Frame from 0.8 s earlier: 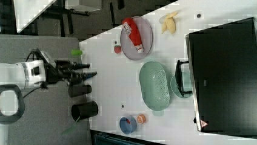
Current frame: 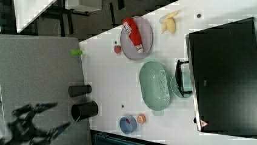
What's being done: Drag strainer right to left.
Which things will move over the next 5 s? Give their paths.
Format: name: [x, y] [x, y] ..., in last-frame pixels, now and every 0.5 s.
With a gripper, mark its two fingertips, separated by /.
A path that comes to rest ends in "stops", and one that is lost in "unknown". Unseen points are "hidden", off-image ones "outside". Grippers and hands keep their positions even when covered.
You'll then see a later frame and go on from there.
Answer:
green oval strainer: [155, 86] [155, 86] [155, 86] [155, 86] [151, 87] [144, 89] [136, 90] [128, 90] [119, 90] [114, 92] [109, 93]
robot gripper: [57, 104]/[70, 123] [112, 93]/[119, 110] [147, 85]/[151, 101] [153, 80]/[155, 96] [150, 79]/[151, 95] [142, 82]/[143, 97] [133, 83]/[134, 98] [125, 84]/[126, 98] [116, 84]/[117, 98] [111, 85]/[112, 99] [106, 86]/[107, 100]

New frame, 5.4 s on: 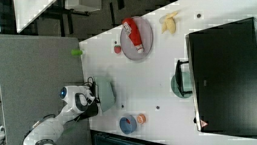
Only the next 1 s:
robot gripper: [102, 87]/[103, 101] [89, 78]/[94, 94] [80, 71]/[88, 89]

